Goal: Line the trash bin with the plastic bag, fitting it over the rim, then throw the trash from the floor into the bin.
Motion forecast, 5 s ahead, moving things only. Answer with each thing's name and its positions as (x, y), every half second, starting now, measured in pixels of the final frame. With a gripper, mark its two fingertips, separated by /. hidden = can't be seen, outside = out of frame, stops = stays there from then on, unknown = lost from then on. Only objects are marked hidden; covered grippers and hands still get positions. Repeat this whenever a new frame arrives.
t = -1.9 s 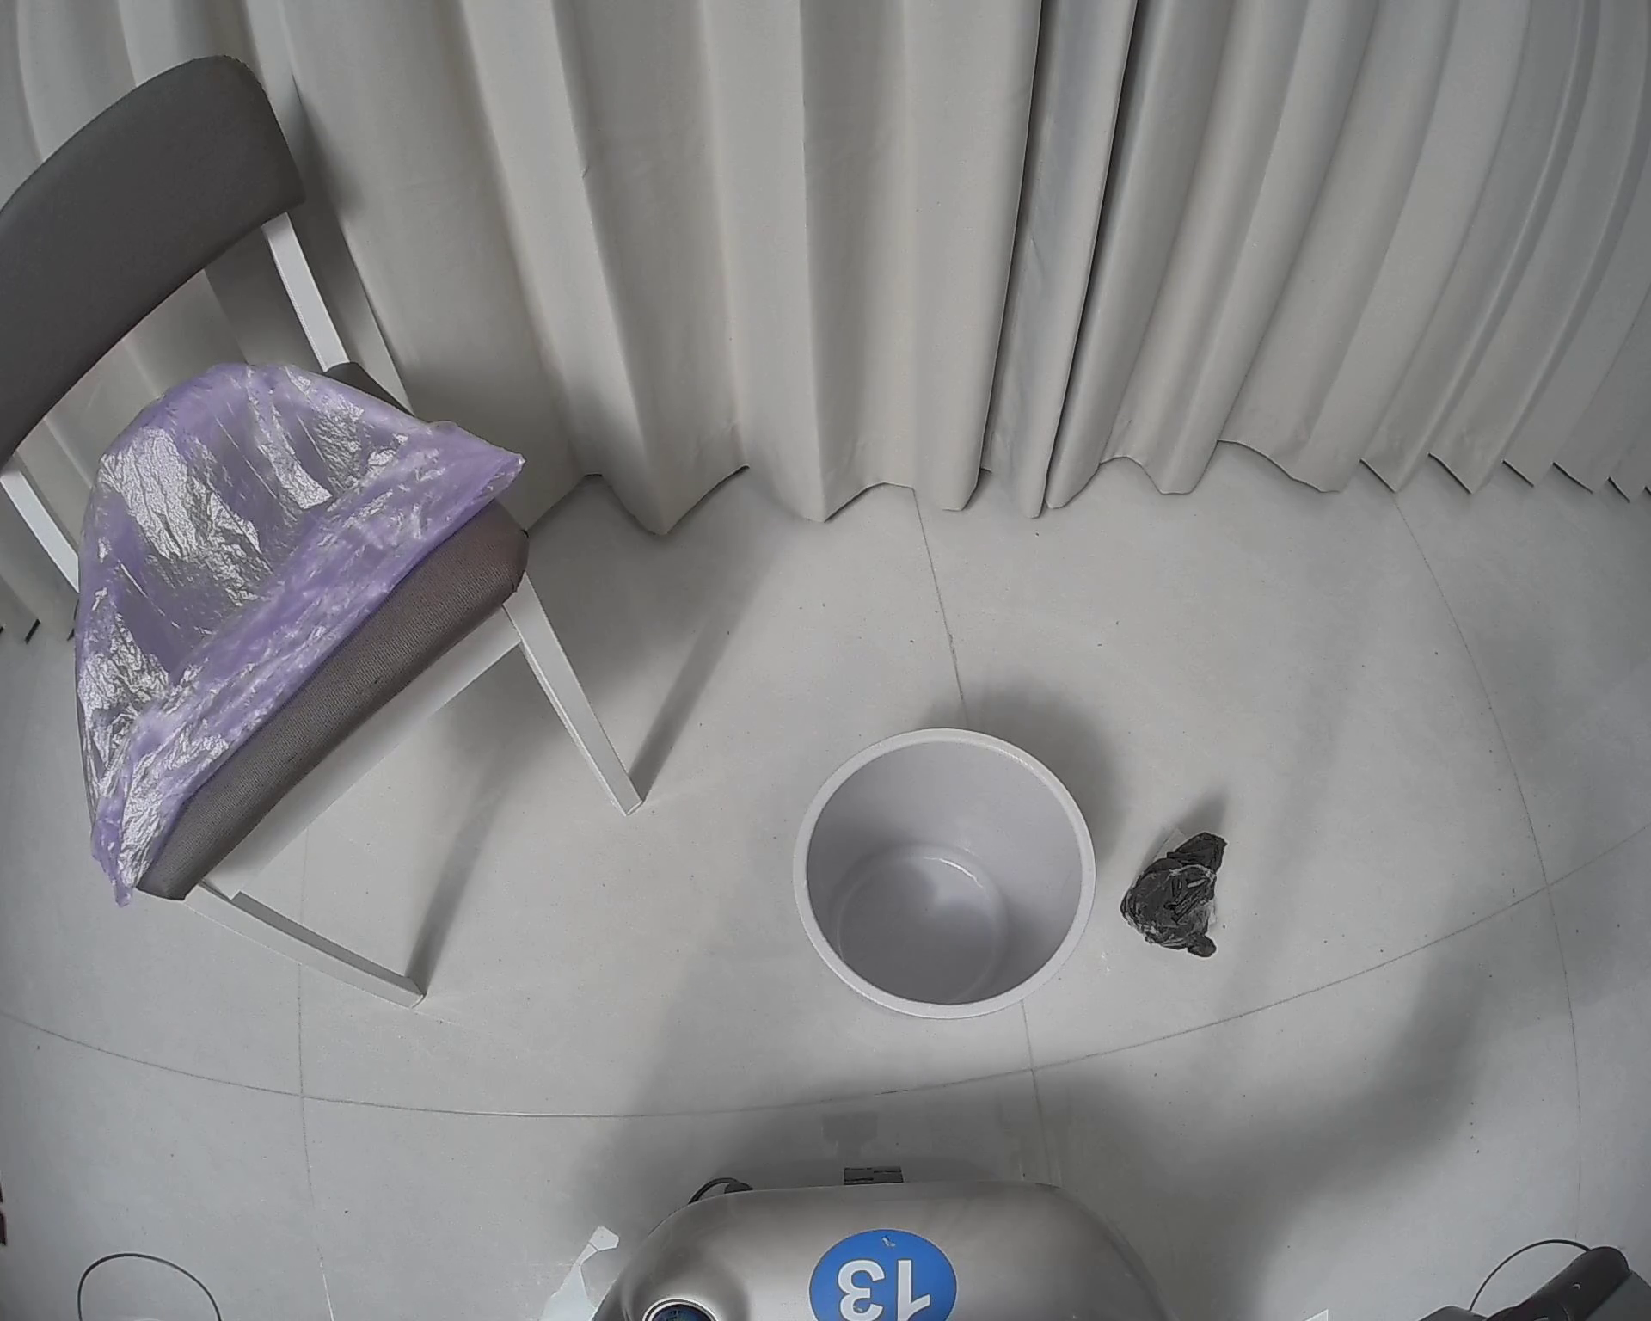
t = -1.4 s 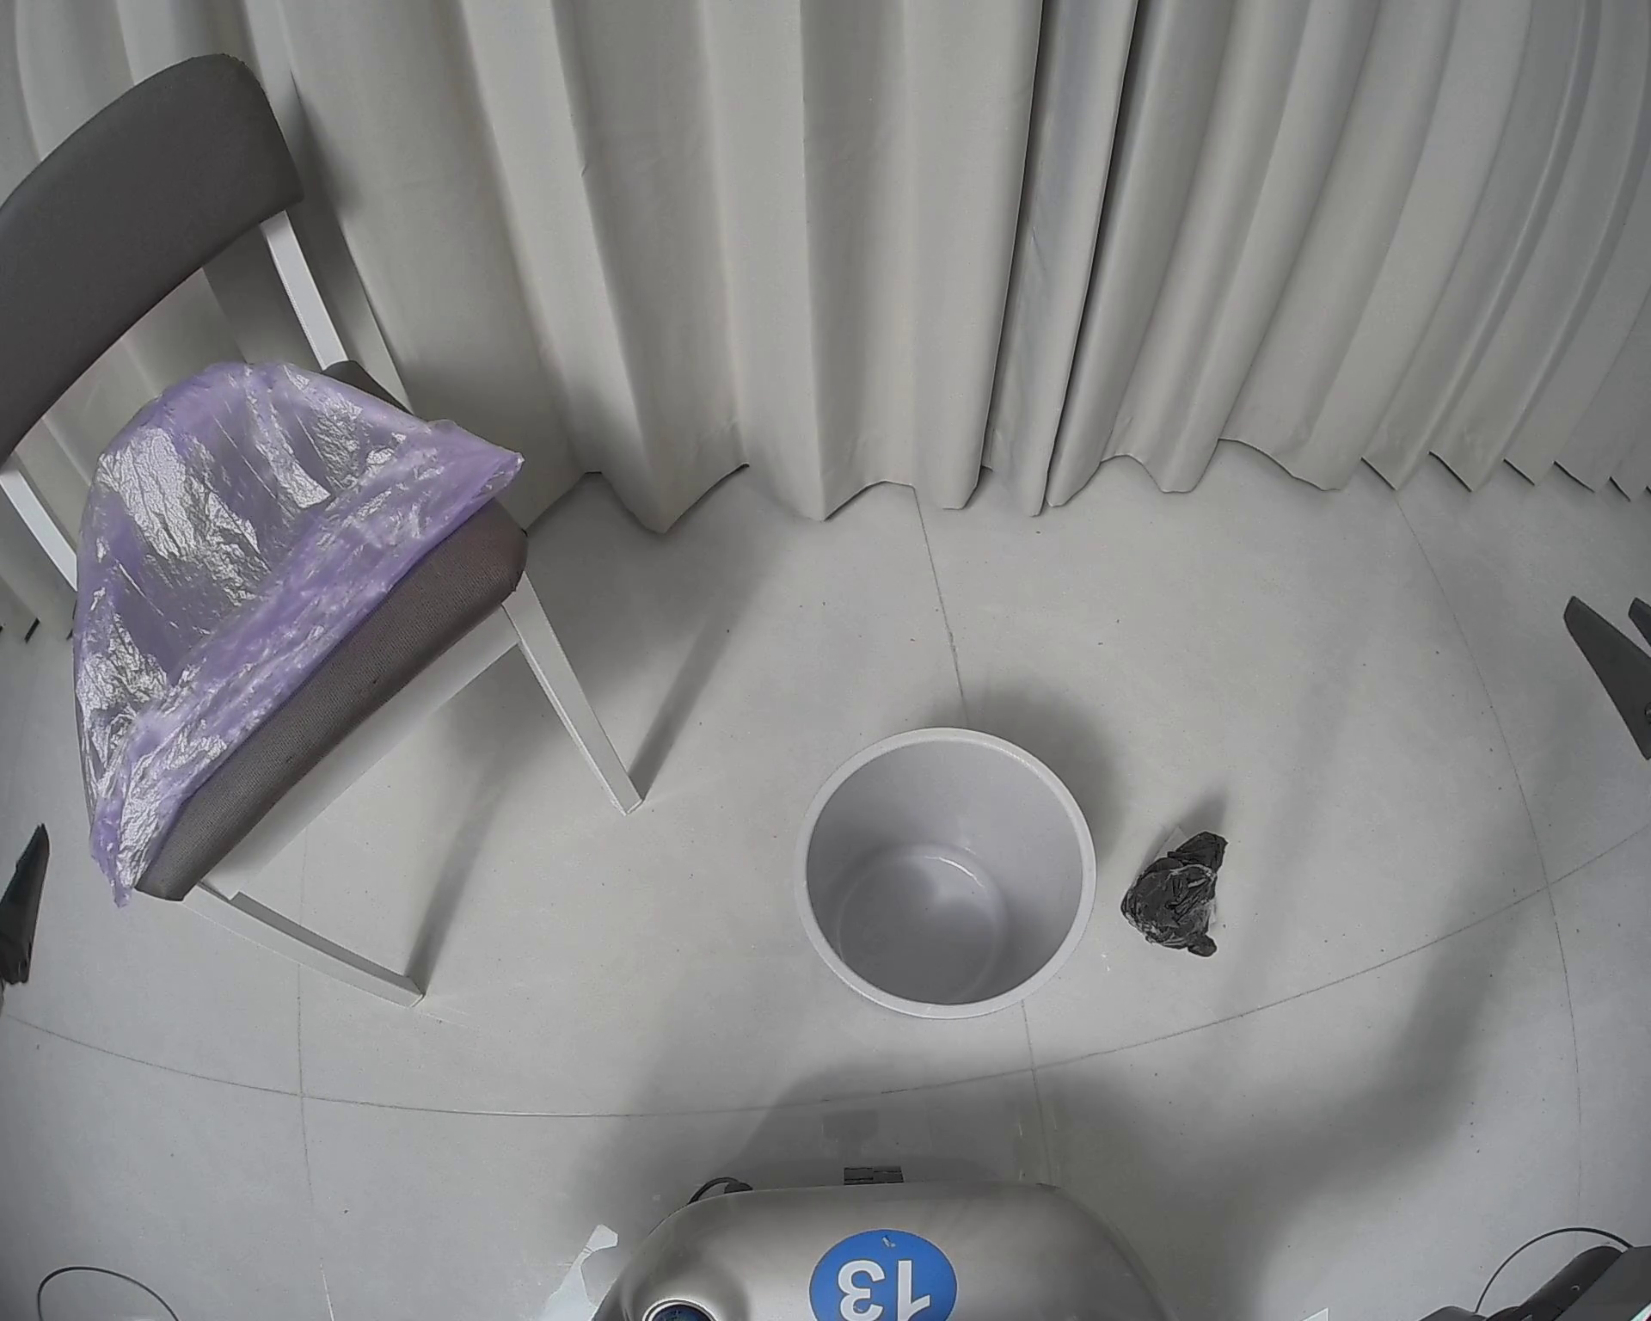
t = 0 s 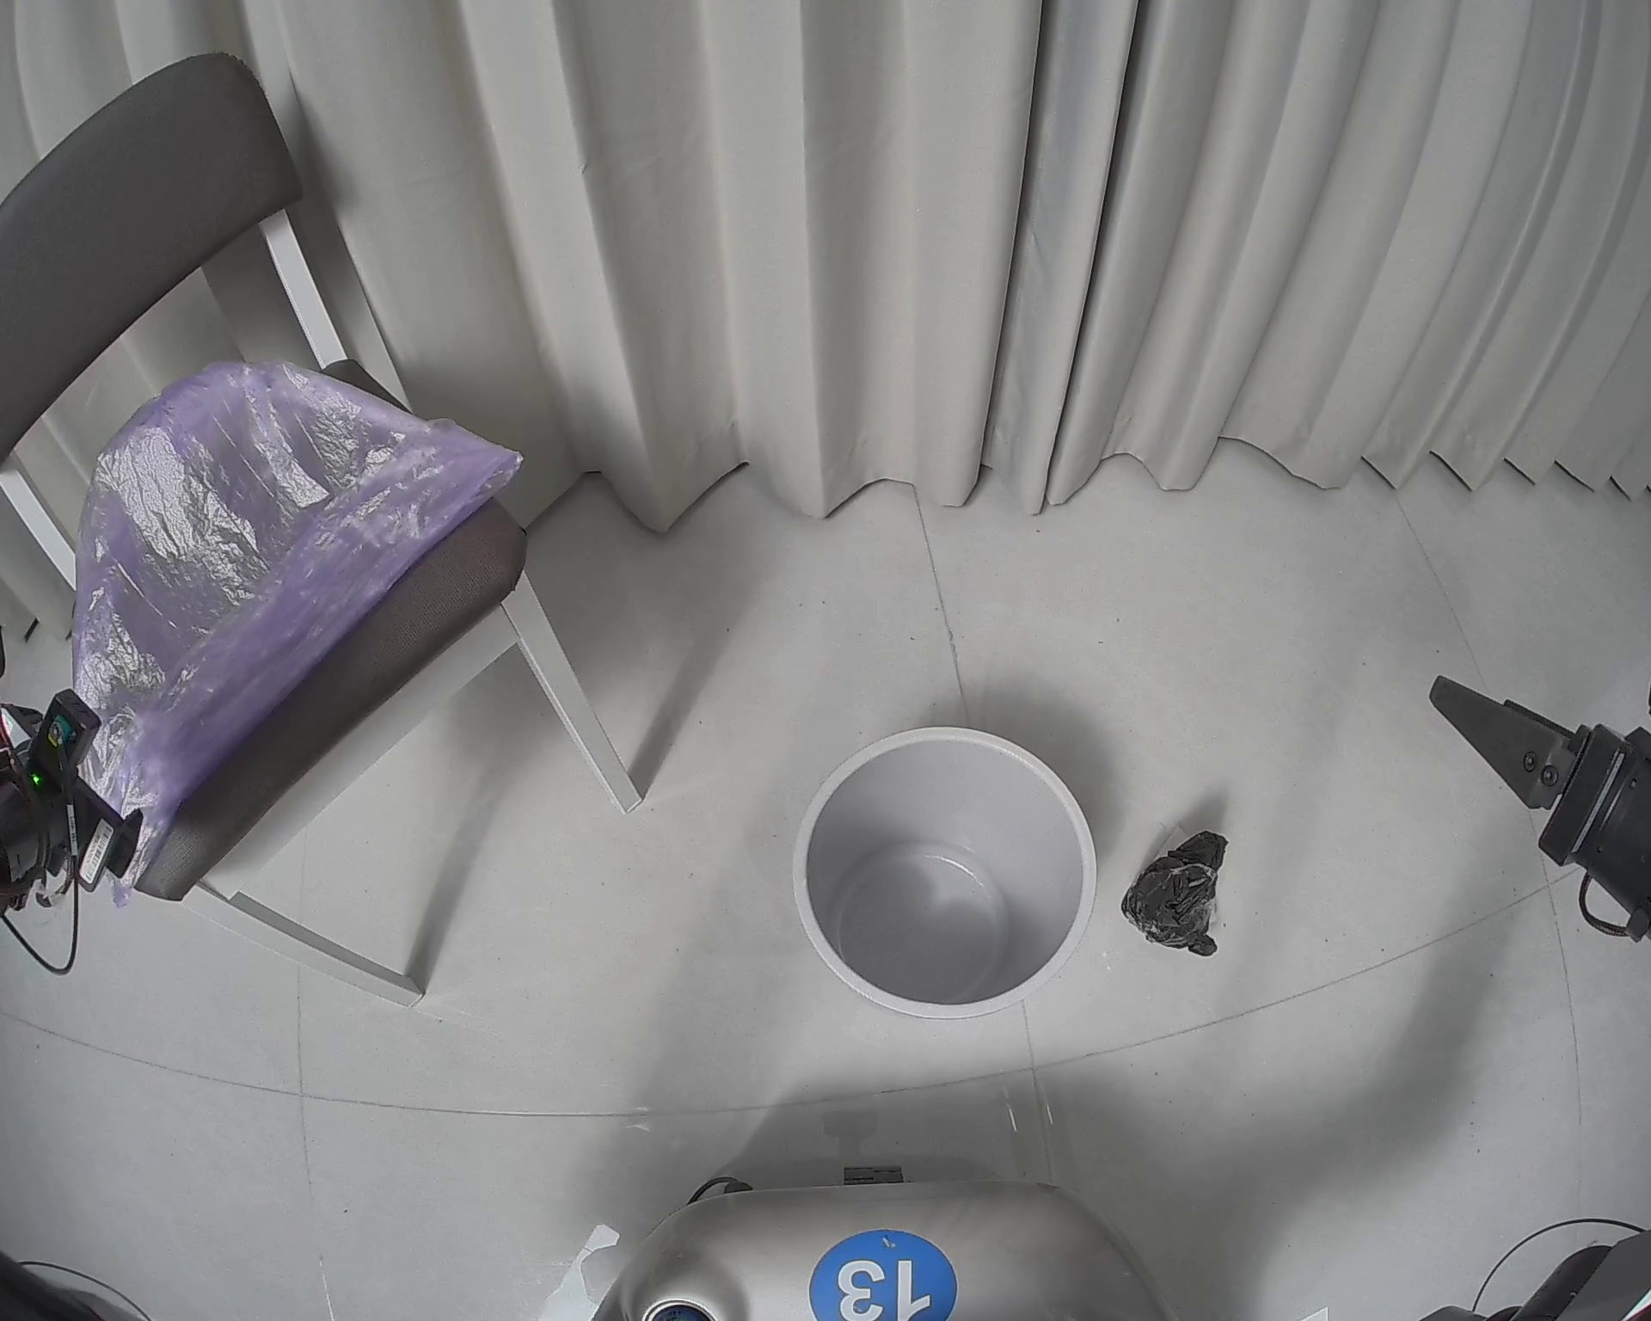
purple plastic bag: (250, 573) (250, 571) (250, 573) (250, 576) (250, 577) (250, 578) (246, 555) (239, 498) (275, 505) (292, 513) (291, 514)
gray chair with white legs: (268, 529) (268, 529) (268, 529) (268, 529) (268, 529) (268, 529) (266, 514) (262, 484) (288, 511) (307, 534) (307, 534)
robot's left gripper: (46, 732)/(137, 826) (79, 773)/(169, 866) (81, 799)/(172, 896) (38, 806)/(126, 898) (63, 852)/(153, 943) (64, 833)/(153, 920) (63, 806)/(154, 887) (41, 716)/(135, 787) (55, 733)/(150, 807) (51, 722)/(146, 796) (57, 720)/(140, 784)
robot's right gripper: (1438, 693)/(1502, 717) (1447, 685)/(1511, 715) (1446, 690)/(1510, 719) (1450, 691)/(1514, 720) (1466, 689)/(1526, 718) (1476, 693)/(1534, 721) (1484, 698)/(1539, 724) (1485, 691)/(1541, 719) (1489, 697)/(1543, 724) stops

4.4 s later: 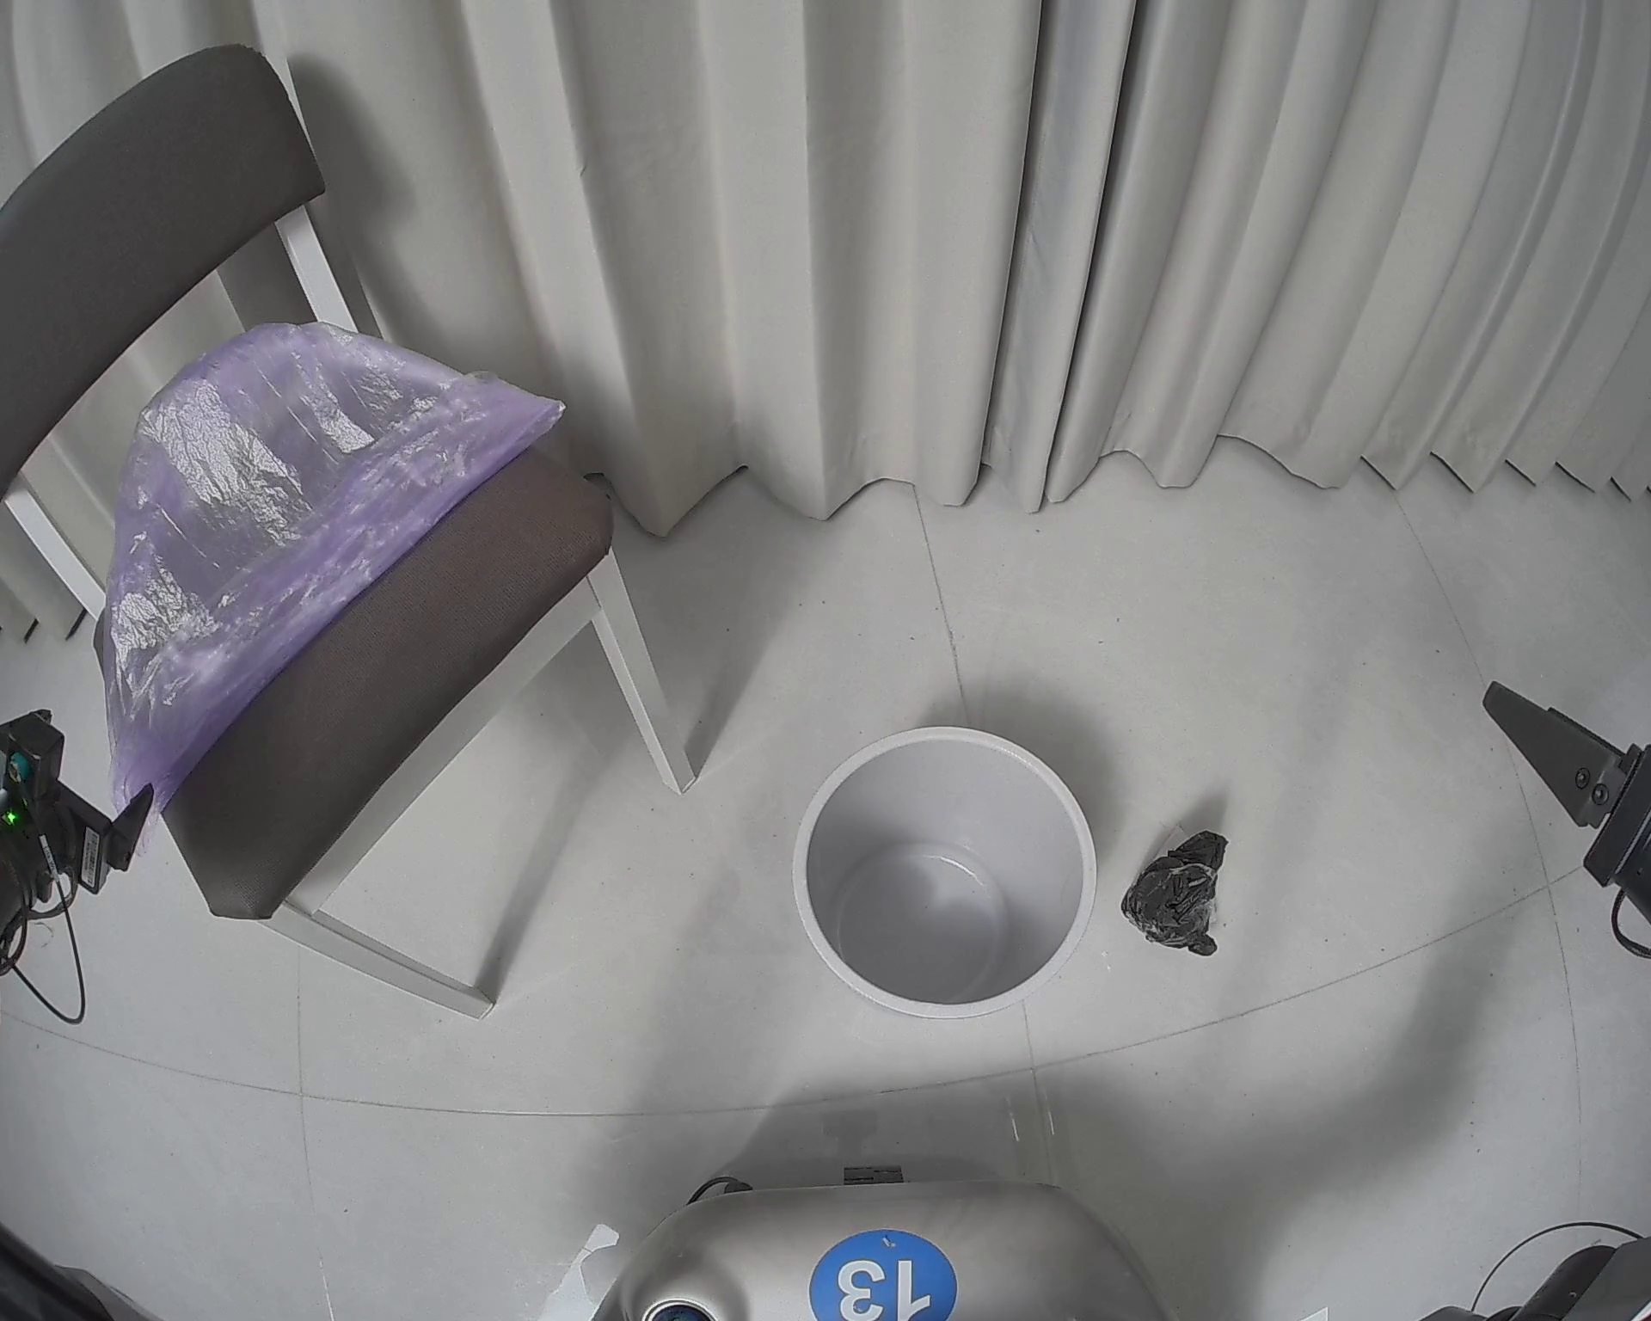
purple plastic bag: (292, 513) (292, 513) (289, 518) (286, 520) (282, 517) (276, 519) (276, 516) (297, 503) (335, 511) (433, 426) (562, 505)
robot's left gripper: (53, 726)/(149, 800) (50, 715)/(146, 789) (97, 753)/(102, 757) (96, 741)/(143, 777) (80, 723)/(172, 791) (117, 762)/(122, 765) (117, 743)/(122, 746) (125, 641)/(130, 642) (231, 474)/(237, 473) (350, 212)/(356, 207) (306, 23)/(307, 13)
robot's right gripper: (1491, 698)/(1545, 724) (1497, 697)/(1550, 723) (1498, 694)/(1551, 721) (1497, 689)/(1549, 717) (1497, 690)/(1549, 717) (1494, 702)/(1546, 726) (1494, 703)/(1546, 727) (1448, 733)/(1522, 731) (1392, 796)/(1478, 769) (1304, 831)/(1400, 778) (1187, 699)/(1296, 699)

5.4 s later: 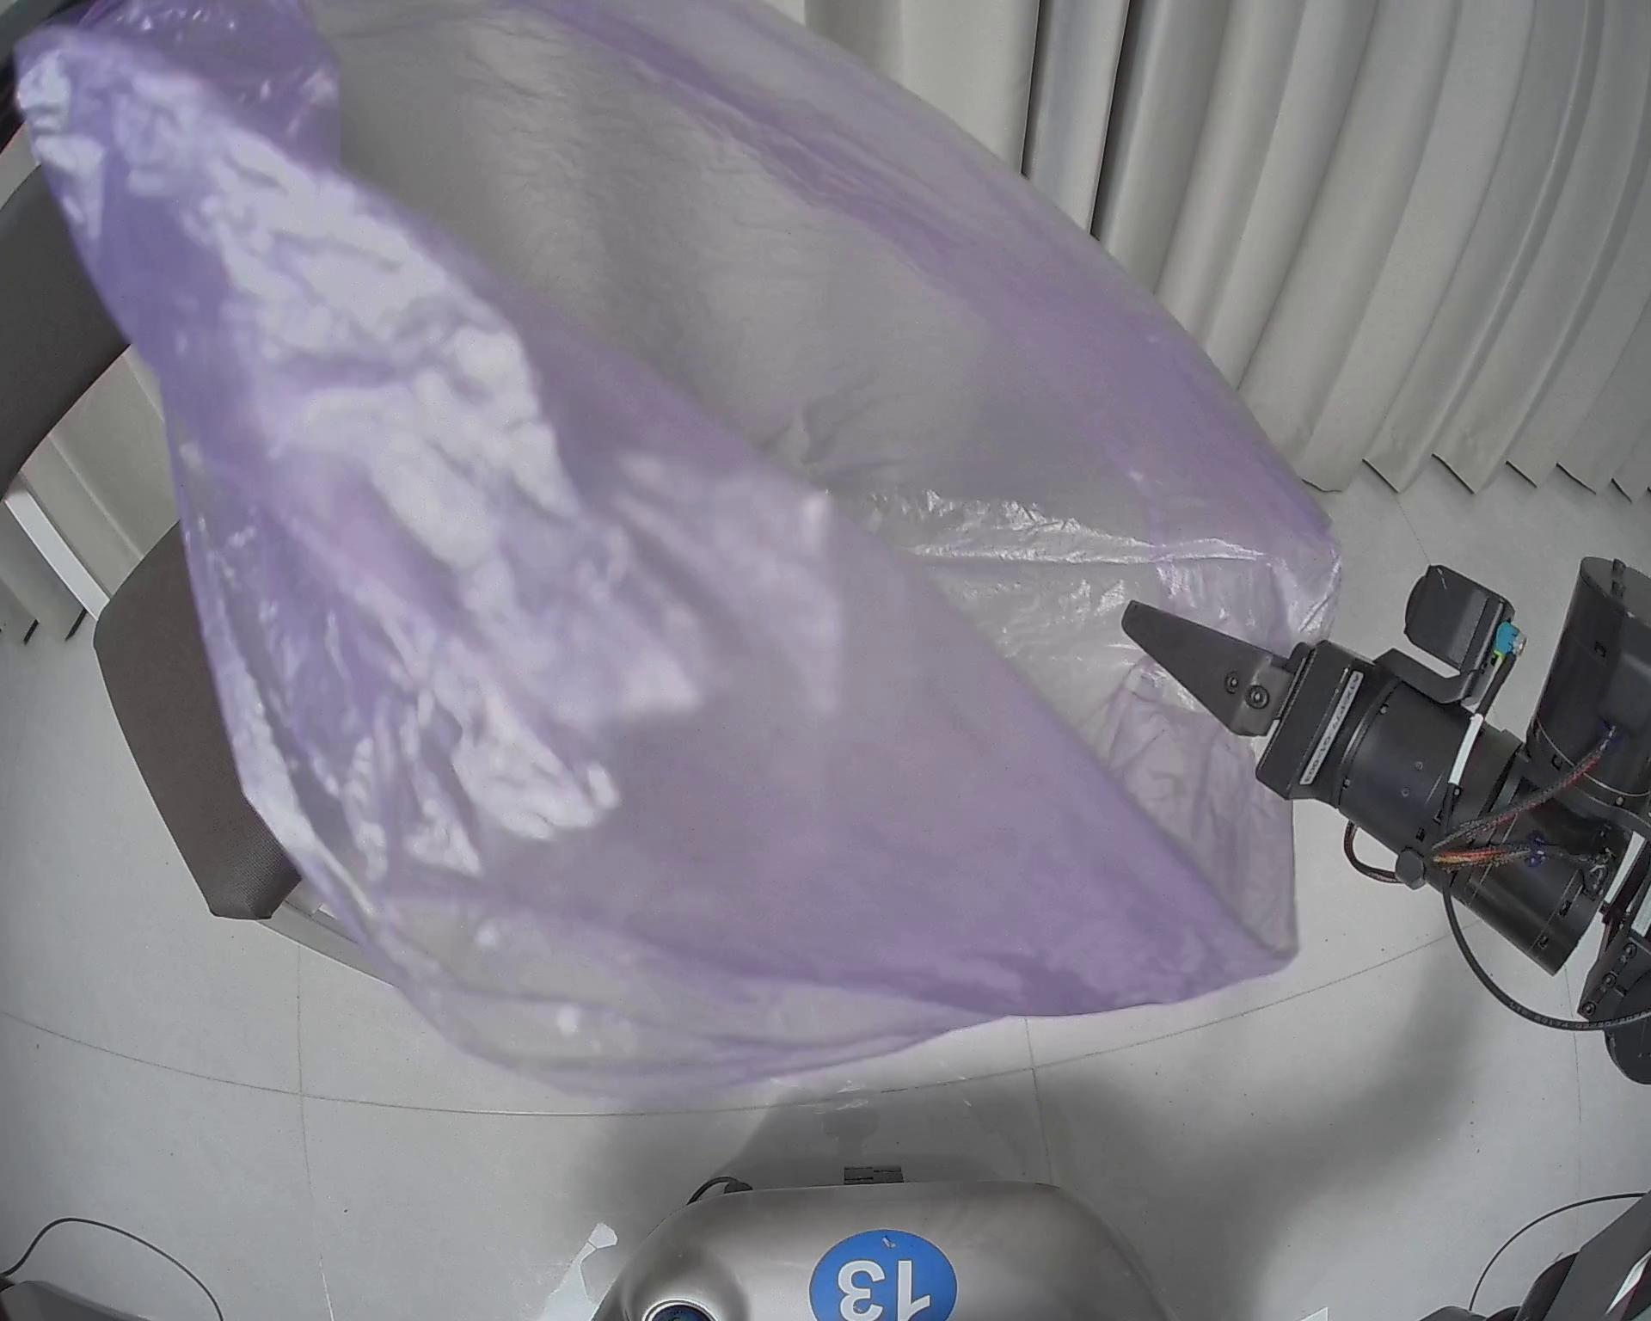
purple plastic bag: (666, 568) (659, 589) (756, 730) (944, 873) (1014, 895) (1022, 929) (1002, 909) (983, 888) (973, 874) (1001, 882) (996, 908)
robot's left gripper: outside outside (466, 336)/(472, 335) (687, 624)/(697, 627) (798, 706)/(807, 709) (820, 770)/(829, 773) (737, 690)/(745, 692) (733, 683)/(741, 685) (806, 671)/(814, 673) (945, 658)/(953, 659) (898, 705)/(905, 706)
robot's right gripper: (1132, 623)/(1240, 658) (1183, 667)/(1189, 669) (1190, 817)/(1195, 816) (1197, 826)/(1203, 824) (1194, 832)/(1199, 830) (1183, 823)/(1188, 821) (1119, 780)/(1125, 778) (1086, 831)/(1091, 830) (1147, 850)/(1152, 850) (1176, 874)/(1180, 873) (1167, 897)/(1171, 896)

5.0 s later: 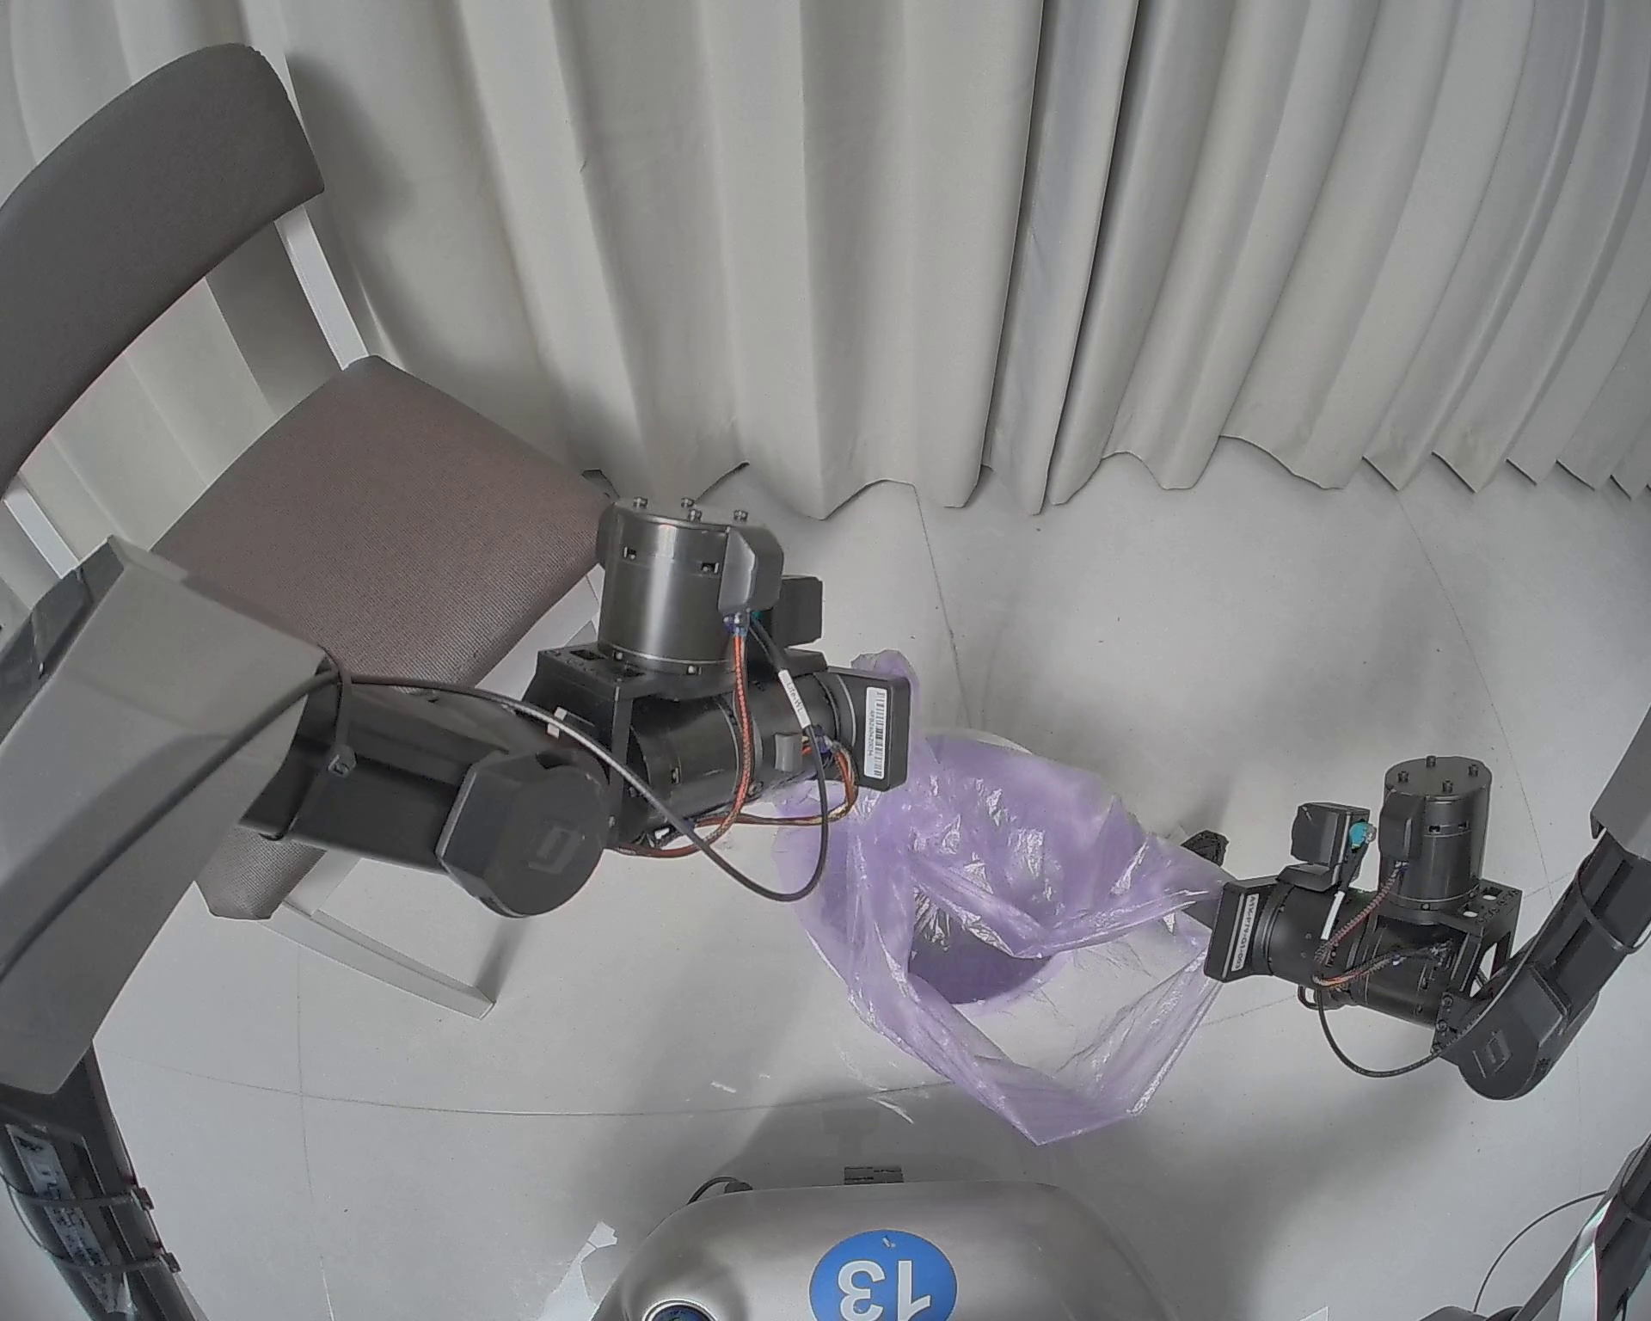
purple plastic bag: (996, 908) (978, 920) (961, 932) (951, 939) (973, 924) (973, 890) (961, 889) (949, 888) (935, 891) (926, 899) (952, 884)
robot's left gripper: (898, 705)/(905, 706) (828, 780)/(835, 781) (800, 790)/(807, 791) (802, 817)/(809, 819) (824, 761)/(832, 763) (851, 697)/(859, 698) (790, 695)/(798, 696) (838, 666)/(845, 667) (743, 780)/(750, 781) (732, 795)/(739, 796) (689, 773)/(695, 774)
robot's right gripper: (1167, 897)/(1171, 896) (1125, 897)/(1130, 897) (1058, 920)/(1063, 919) (1035, 907)/(1039, 906) (1086, 912)/(1090, 911) (1095, 895)/(1099, 895) (1030, 945)/(1035, 944) (1081, 903)/(1084, 904) (1045, 851)/(1049, 852) (1068, 835)/(1072, 836) (1194, 836)/(1198, 837)

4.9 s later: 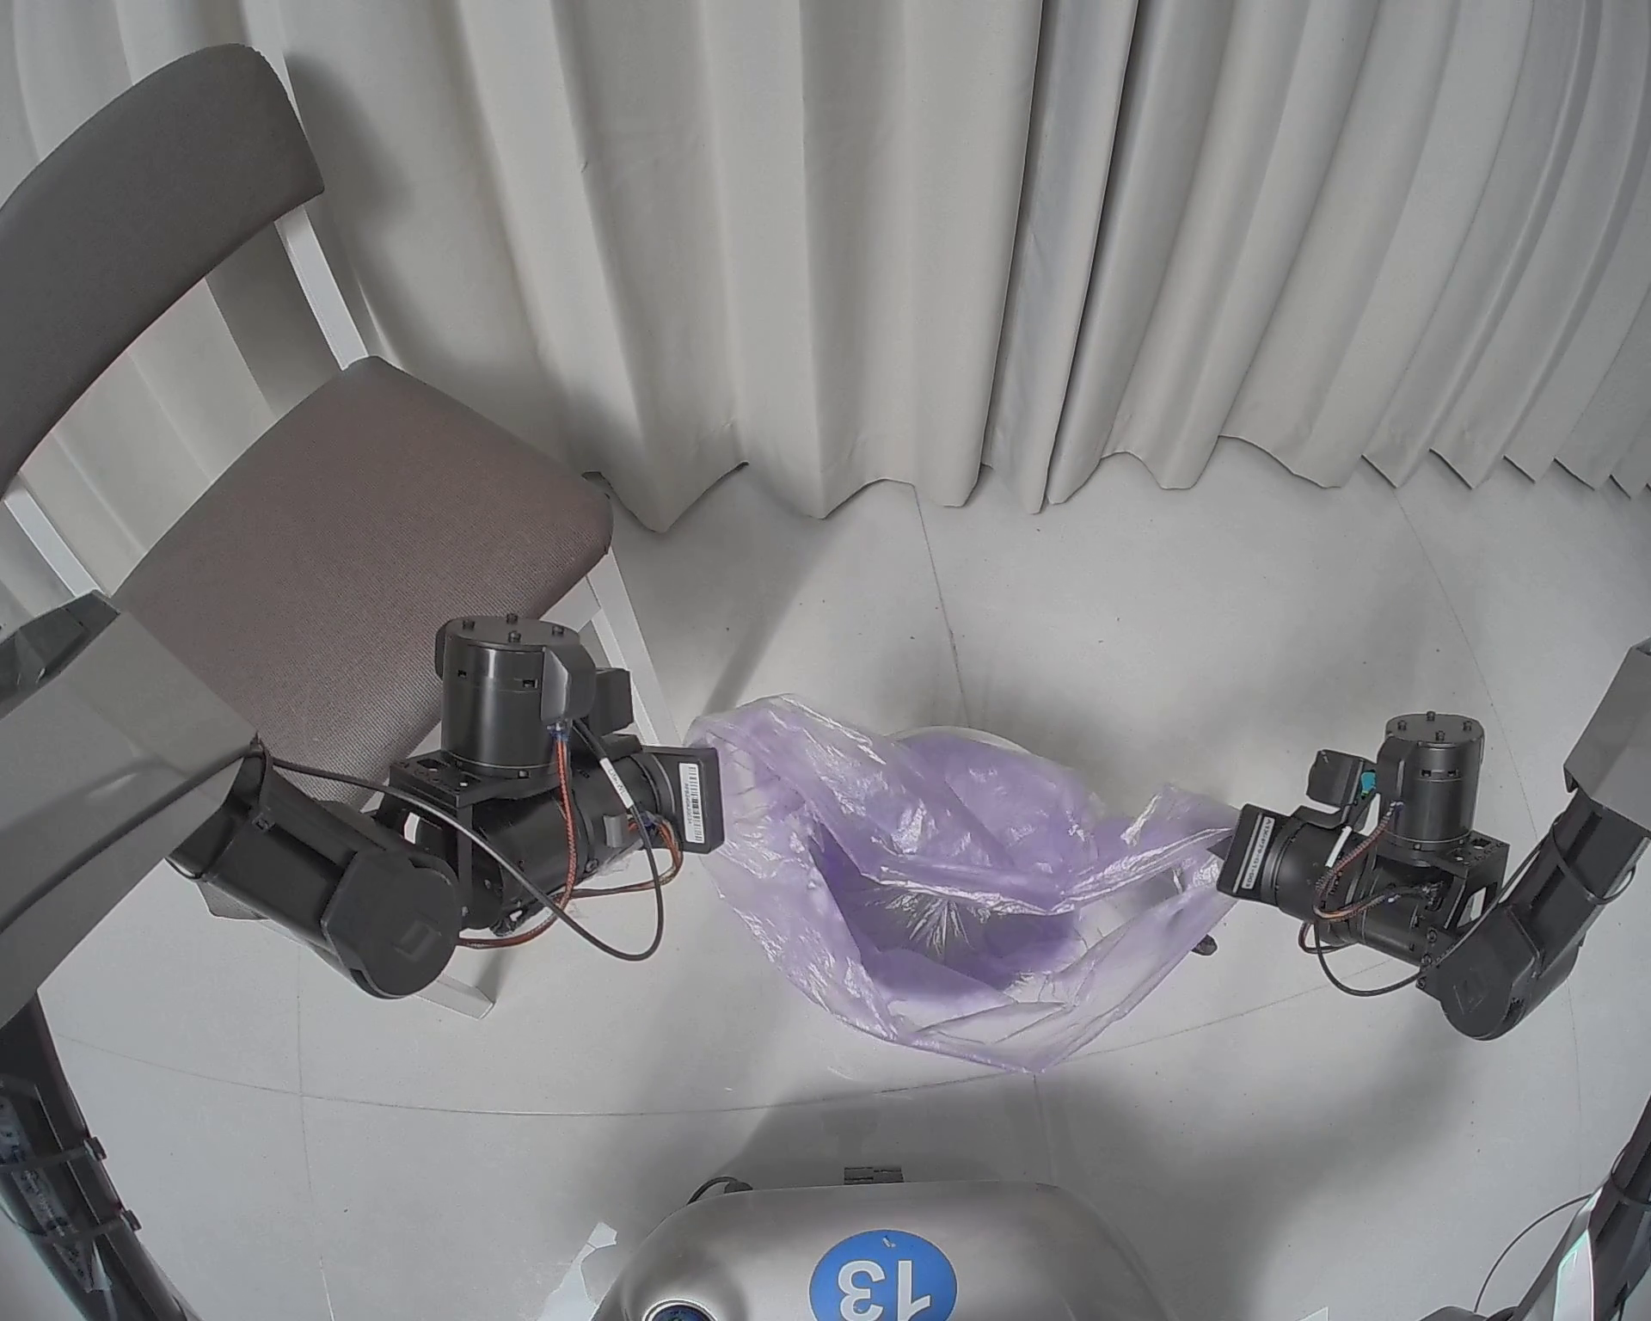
purple plastic bag: (957, 882) (929, 891) (907, 888) (885, 882) (880, 894) (907, 900) (945, 892) (981, 882) (993, 861) (991, 877) (970, 916)
robot's left gripper: (707, 769)/(713, 770) (646, 830)/(653, 830) (606, 827)/(613, 828) (631, 803)/(638, 803) (666, 802)/(673, 803) (745, 792)/(752, 793) (752, 764)/(759, 764) (806, 729)/(813, 729) (867, 623)/(875, 623) (839, 698)/(846, 697) (735, 858)/(741, 858)
robot's right gripper: (1187, 834)/(1190, 835) (1184, 820)/(1188, 821) (1093, 829)/(1097, 830) (1049, 808)/(1052, 809) (1010, 856)/(1014, 858) (1017, 878)/(1021, 879) (1155, 822)/(1159, 824) (1167, 819)/(1171, 821) (1184, 817)/(1187, 819) (1182, 824)/(1185, 825) (1159, 840)/(1162, 842)

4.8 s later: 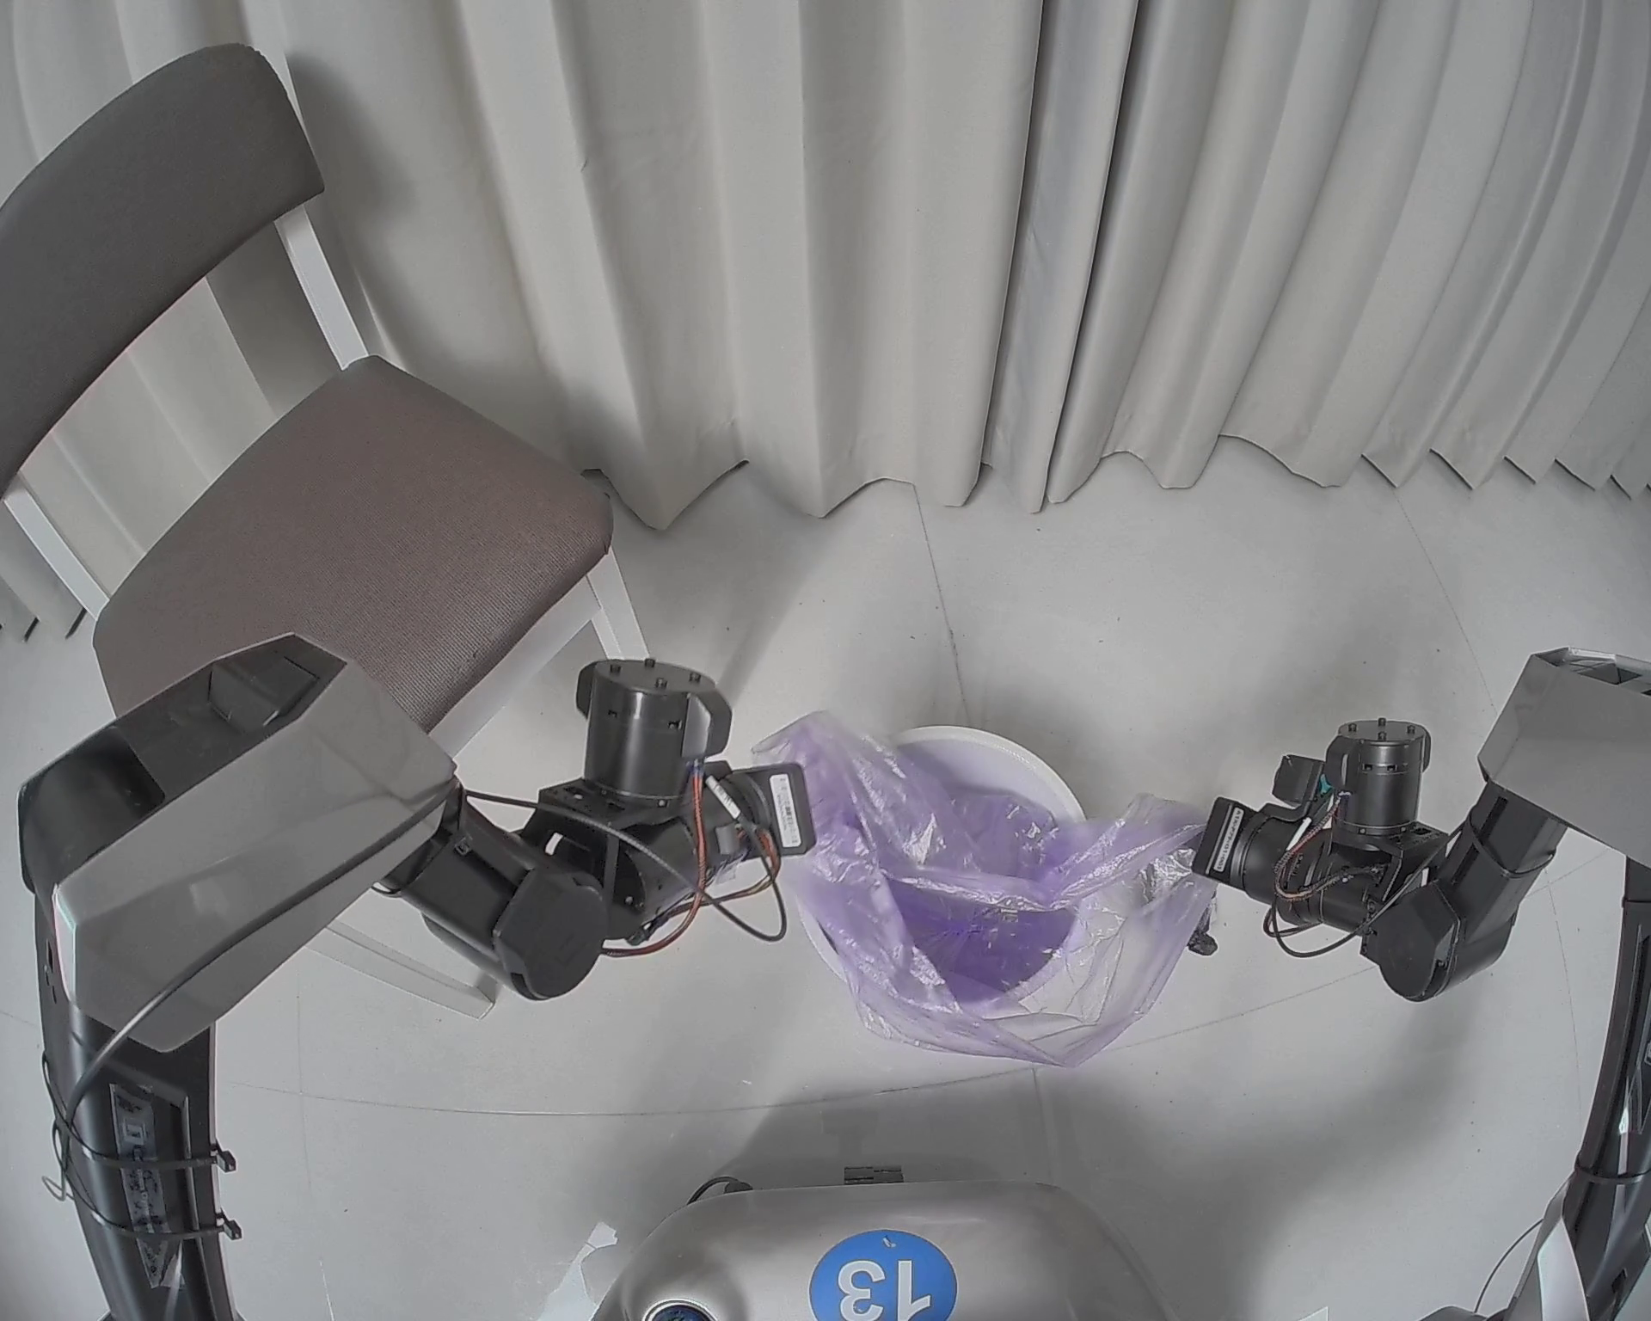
purple plastic bag: (988, 908) (944, 929) (936, 931) (939, 943) stops
robot's left gripper: (782, 794)/(788, 793) (684, 893)/(690, 894) (720, 869)/(726, 869) (737, 895)/(743, 895) (757, 890)/(763, 891) (762, 888)/(768, 889) (699, 873)/(826, 892) (678, 844)/(811, 862) (631, 788)/(776, 805) (559, 801)/(704, 816) (462, 809)/(602, 816)
robot's right gripper: (1164, 833)/(1167, 835) (1151, 871)/(1154, 872) (1125, 882)/(1129, 882) (1125, 914)/(1139, 914) (1115, 916)/(1198, 917) (1166, 856)/(1251, 850) (1169, 843)/(1256, 828) (1170, 849)/(1259, 824) (1124, 747)/(1218, 726) (1002, 879)/(1103, 809) (924, 939)/(1016, 859)

